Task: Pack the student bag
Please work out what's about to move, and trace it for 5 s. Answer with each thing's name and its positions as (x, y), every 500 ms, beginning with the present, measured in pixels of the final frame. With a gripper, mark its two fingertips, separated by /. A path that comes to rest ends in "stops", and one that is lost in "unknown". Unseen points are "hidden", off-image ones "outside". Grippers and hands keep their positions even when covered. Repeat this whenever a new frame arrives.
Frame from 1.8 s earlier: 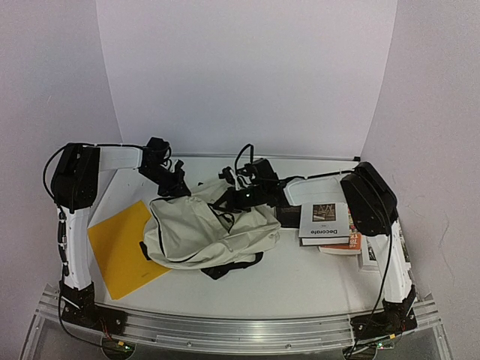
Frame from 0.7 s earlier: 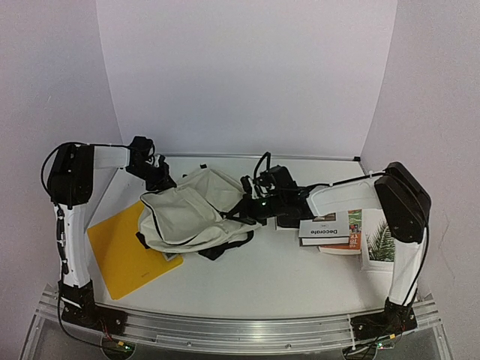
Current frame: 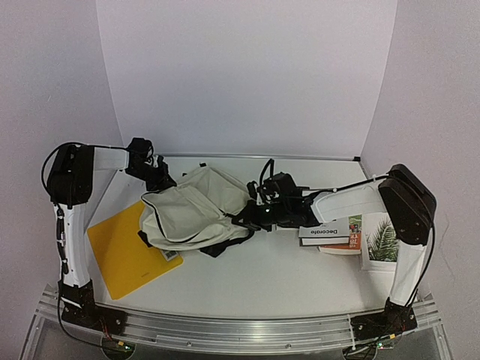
cream backpack: (197, 211) (189, 217) (190, 219) (197, 217) (205, 213) (213, 209) (213, 209) (213, 209) (210, 212) (206, 216) (203, 219)
left gripper: (176, 184)/(175, 187) (158, 193)/(157, 196) (157, 196)/(156, 199) (155, 197)/(147, 206) (166, 202)/(158, 211) (179, 206)/(171, 214) (177, 207)/(173, 212) (176, 207)/(175, 209) (171, 209)/(171, 211) (166, 212)/(166, 214) (162, 215)/(161, 217)
right gripper: (231, 220)/(233, 223) (230, 214)/(232, 218) (225, 237)/(227, 240) (242, 217)/(244, 220) (250, 200)/(256, 206) (257, 184)/(268, 193) (255, 188)/(266, 197) (253, 191)/(264, 200) (236, 196)/(246, 206) (216, 202)/(226, 212) (197, 208)/(205, 218)

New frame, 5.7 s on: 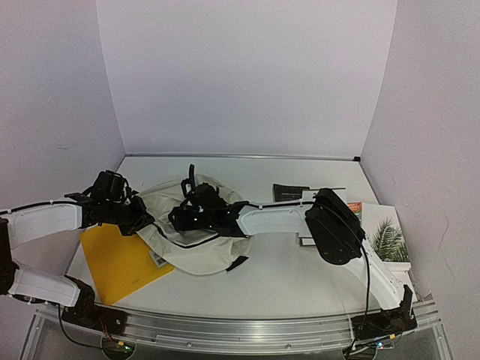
cream backpack: (197, 224) (200, 222) (200, 222) (200, 222) (199, 222) (200, 220) (202, 217) stops
left gripper: (155, 219)/(154, 221) (158, 218)/(155, 222) (164, 223)/(161, 226) (161, 222)/(160, 224) (155, 220)/(155, 223) (167, 218)/(166, 220) (187, 218)/(186, 221) (203, 216)/(197, 221) (196, 204)/(180, 215) (166, 197)/(146, 214) (158, 213)/(140, 230)
right gripper: (168, 217)/(175, 227) (174, 217)/(179, 227) (175, 217)/(180, 227) (175, 217)/(180, 227) (175, 217)/(180, 228) (176, 216)/(181, 227) (179, 213)/(184, 224) (187, 209)/(194, 220) (196, 209)/(210, 220) (190, 219)/(210, 230) (183, 230)/(201, 240)

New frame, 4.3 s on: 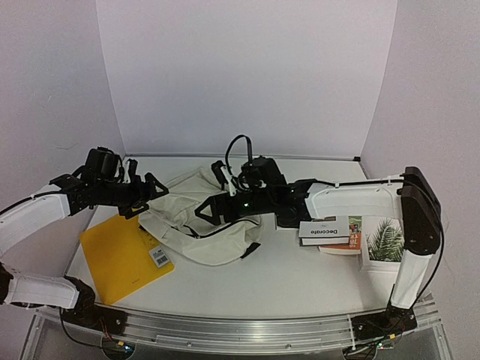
cream backpack: (205, 217) (205, 217) (205, 217) (205, 217) (205, 216) (208, 210) (216, 196) stops
left gripper: (169, 192)/(149, 209) (161, 208)/(140, 226) (153, 223)/(139, 238) (153, 228)/(144, 240) (155, 230)/(151, 236) (158, 215)/(157, 217) (166, 194)/(164, 197) (168, 188)/(158, 200) (190, 196)/(177, 211) (200, 203)/(191, 214) (195, 208)/(190, 213)
right gripper: (195, 213)/(215, 225) (181, 229)/(200, 239) (186, 232)/(202, 241) (186, 233)/(201, 243) (189, 233)/(203, 243) (203, 226)/(214, 239) (229, 208)/(234, 218) (227, 210)/(236, 219) (224, 212)/(234, 221) (222, 214)/(232, 224) (224, 210)/(232, 220)

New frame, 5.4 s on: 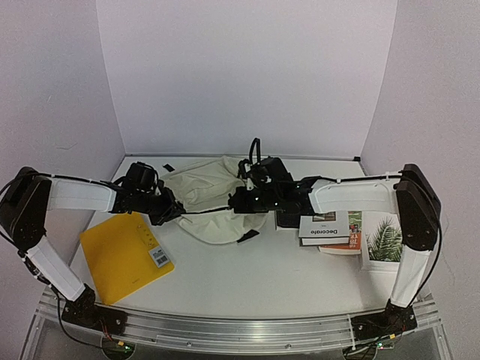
cream backpack: (216, 200) (197, 203) (197, 207) (197, 208) (197, 208) (197, 209) (198, 215) (196, 218) (196, 218) (196, 220) (197, 224)
left gripper: (186, 211)/(181, 215) (165, 210)/(160, 214) (208, 205)/(197, 207) (229, 206)/(218, 208) (229, 210)/(221, 212) (223, 209)/(216, 212) (212, 205)/(206, 209) (215, 217)/(204, 216) (249, 218)/(236, 222) (246, 222)/(236, 226) (245, 226)/(236, 231)
right gripper: (228, 202)/(233, 211) (233, 201)/(239, 209) (234, 203)/(239, 209) (234, 204)/(239, 209) (234, 203)/(239, 209) (237, 200)/(241, 206) (254, 199)/(256, 203) (250, 203)/(252, 207) (250, 205)/(253, 209) (250, 204)/(252, 208) (248, 201)/(250, 205)

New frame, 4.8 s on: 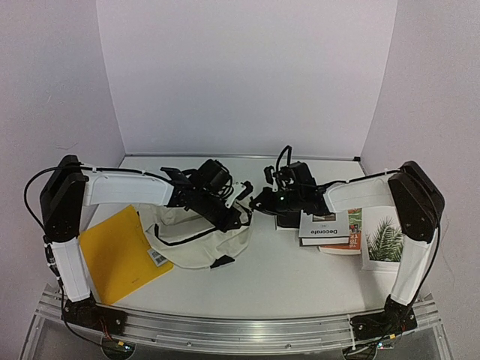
cream backpack: (196, 221) (199, 228) (202, 232) (202, 232) (205, 229) (211, 224) (211, 224) (211, 224) (211, 223) stops
left gripper: (243, 224)/(235, 229) (248, 226)/(238, 232) (250, 226)/(239, 235) (250, 224)/(239, 231) (257, 213)/(244, 218) (262, 200)/(247, 205) (252, 207)/(241, 210) (247, 206)/(238, 210) (234, 201)/(229, 205) (221, 193)/(217, 196) (208, 184)/(205, 188)
right gripper: (250, 203)/(252, 207) (246, 200)/(248, 203) (243, 198)/(245, 202) (244, 195)/(248, 200) (254, 187)/(261, 195) (267, 183)/(278, 193) (269, 188)/(280, 198) (269, 188)/(280, 198) (260, 193)/(271, 203) (245, 201)/(254, 213) (243, 205)/(250, 218)

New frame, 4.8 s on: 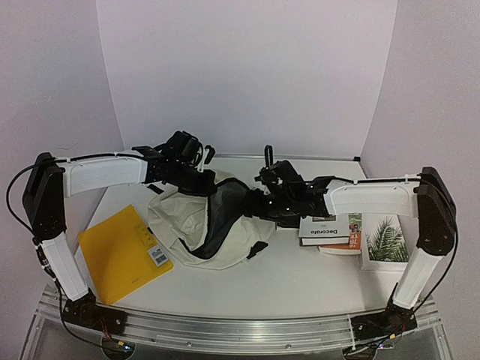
cream backpack: (211, 220) (212, 217) (208, 204) stops
left gripper: (217, 190)/(213, 193) (194, 176)/(191, 181) (154, 162)/(152, 167) (150, 169)/(148, 173) (160, 180)/(153, 187) (154, 174)/(136, 185) (134, 191)/(114, 209) (130, 188)/(112, 209) (128, 185)/(111, 206) (131, 188)/(113, 209) (134, 196)/(117, 215)
right gripper: (240, 204)/(248, 217) (249, 204)/(255, 215) (269, 192)/(271, 199) (269, 179)/(271, 185) (269, 175)/(275, 183) (264, 161)/(280, 172) (221, 202)/(239, 214) (180, 250)/(189, 259) (167, 261)/(175, 271) (165, 260)/(172, 270) (163, 260)/(170, 268)

